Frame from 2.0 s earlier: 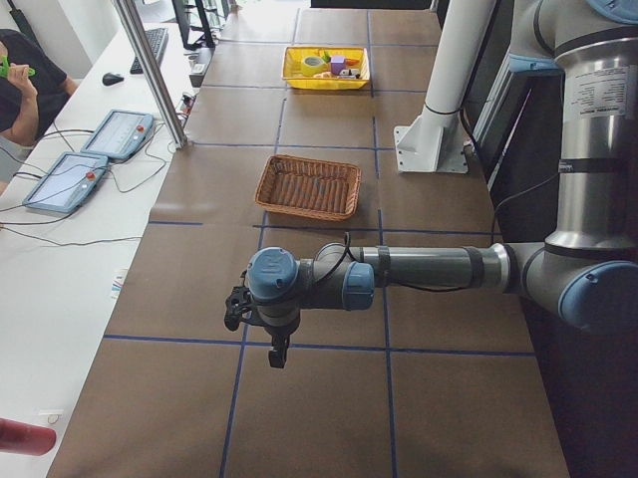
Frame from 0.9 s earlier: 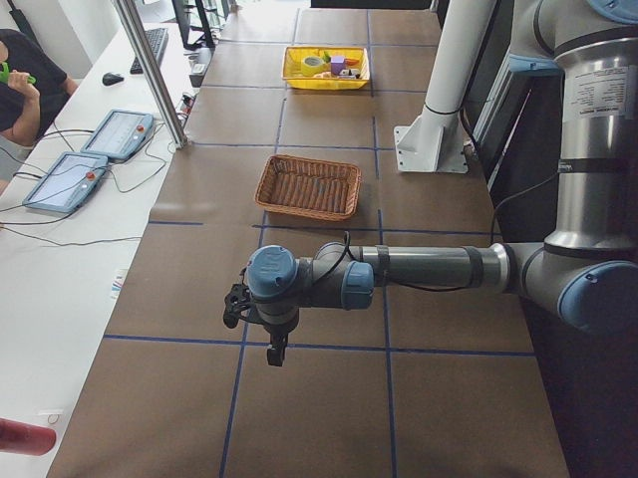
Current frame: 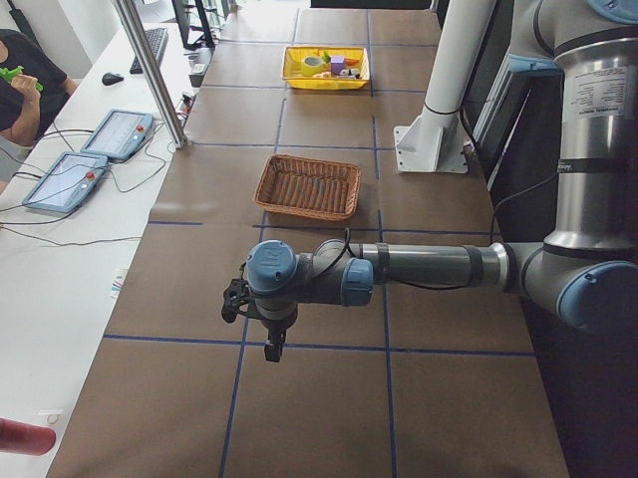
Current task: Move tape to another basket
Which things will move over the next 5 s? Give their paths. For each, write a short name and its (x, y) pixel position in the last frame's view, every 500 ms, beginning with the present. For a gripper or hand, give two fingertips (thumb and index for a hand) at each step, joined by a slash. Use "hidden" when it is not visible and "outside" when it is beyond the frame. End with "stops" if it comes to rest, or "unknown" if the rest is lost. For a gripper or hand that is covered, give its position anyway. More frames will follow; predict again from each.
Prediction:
human hand: (20, 76)/(34, 80) (29, 75)/(43, 79) (38, 74)/(52, 78) (44, 73)/(58, 78) (34, 74)/(48, 79) (24, 76)/(38, 80) stops
robot's right gripper: outside (304, 1)/outside (300, 17)/(299, 11) (302, 37)/(301, 29) (306, 52)/(306, 44) (308, 60)/(309, 50) (311, 63)/(311, 54) (313, 65)/(313, 56) (314, 66)/(314, 57) (314, 66)/(314, 61) (313, 64)/(313, 62)

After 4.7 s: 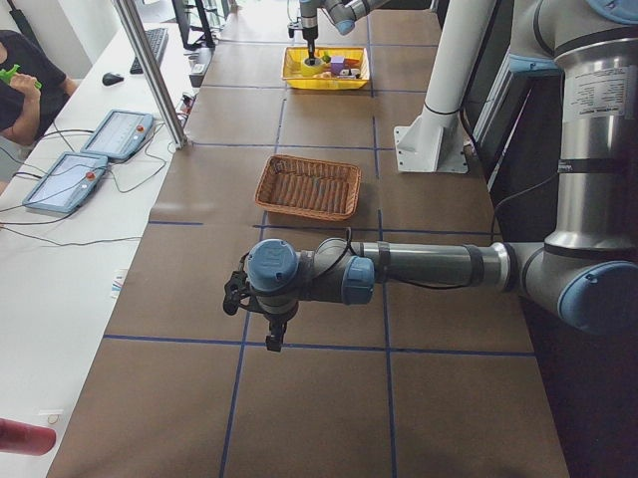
yellow tape roll: (312, 67) (309, 59) (306, 54) (307, 58) (307, 63) (317, 66) (327, 70) (343, 72) (360, 75) (365, 75) (366, 75)
robot's left gripper: (280, 341)/(288, 305) (279, 340)/(288, 303) (278, 336)/(287, 300) (276, 314)/(286, 279) (283, 266)/(289, 234) (290, 218)/(290, 187) (296, 177)/(293, 147) (313, 139)/(305, 111) (332, 108)/(321, 82) (347, 93)/(336, 67) (356, 80)/(343, 56)
robot's right gripper: (314, 65)/(314, 63) (312, 61)/(312, 59) (306, 48)/(306, 47) (304, 50)/(304, 49) (309, 67)/(309, 68) (317, 78)/(318, 79) (328, 79)/(329, 82) (341, 80)/(342, 84) (361, 85)/(362, 88) (367, 84)/(368, 87) (367, 84)/(367, 88)

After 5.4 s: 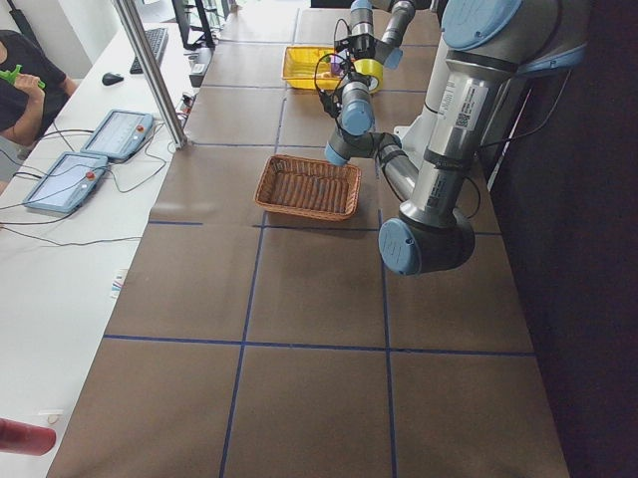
yellow tape roll: (367, 75) (367, 75) (367, 75) (367, 75) (367, 75) (362, 81) (350, 93) (340, 113) (330, 140) (321, 168) (312, 181)
robot's left gripper: (360, 77)/(346, 54) (363, 77)/(349, 54) (365, 76)/(352, 53) (363, 71)/(355, 57) (360, 66)/(358, 61) (363, 64)/(360, 59) (348, 77)/(345, 72) (332, 103)/(330, 98) (323, 134)/(322, 129) (322, 161)/(322, 157) (315, 178)/(316, 174)
robot's right gripper: (366, 85)/(367, 88) (366, 85)/(367, 89) (366, 85)/(367, 89) (367, 86)/(368, 89) (367, 80)/(369, 93) (367, 77)/(369, 93) (359, 75)/(361, 90) (324, 66)/(327, 75) (299, 62)/(301, 62) (295, 54)/(294, 46) (300, 42)/(297, 33)

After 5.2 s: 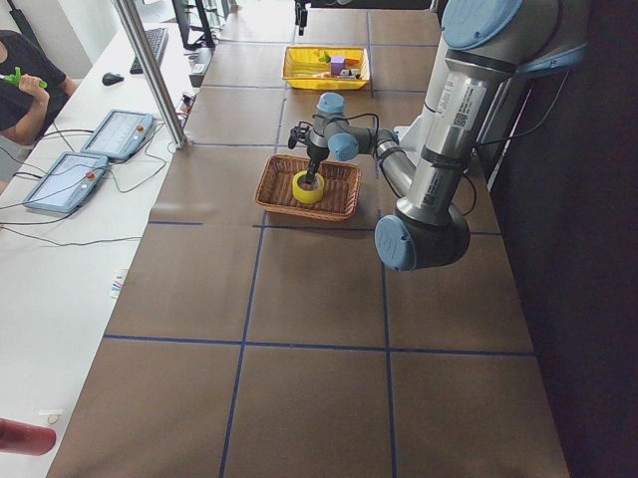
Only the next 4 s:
green-handled reacher tool: (15, 79) (15, 79) (15, 79) (13, 78) (12, 77) (18, 67) (25, 57) (24, 56) (16, 66)
human hand: (25, 76)/(38, 79) (25, 76)/(38, 79) (24, 76)/(37, 78) (23, 75)/(36, 78) (21, 75)/(34, 77) (29, 79)/(42, 81) (37, 83)/(50, 85) (38, 85)/(52, 87) (32, 83)/(47, 86)
robot's left gripper: (309, 182)/(311, 177) (302, 184)/(309, 168) (283, 188)/(294, 171) (270, 237)/(282, 212) (265, 315)/(275, 283) (274, 352)/(282, 315) (285, 364)/(292, 327) stops
robot's right gripper: (301, 36)/(298, 27) (303, 27)/(299, 18) (307, 17)/(302, 9) (320, 8)/(316, 2) (322, 4)/outside stops

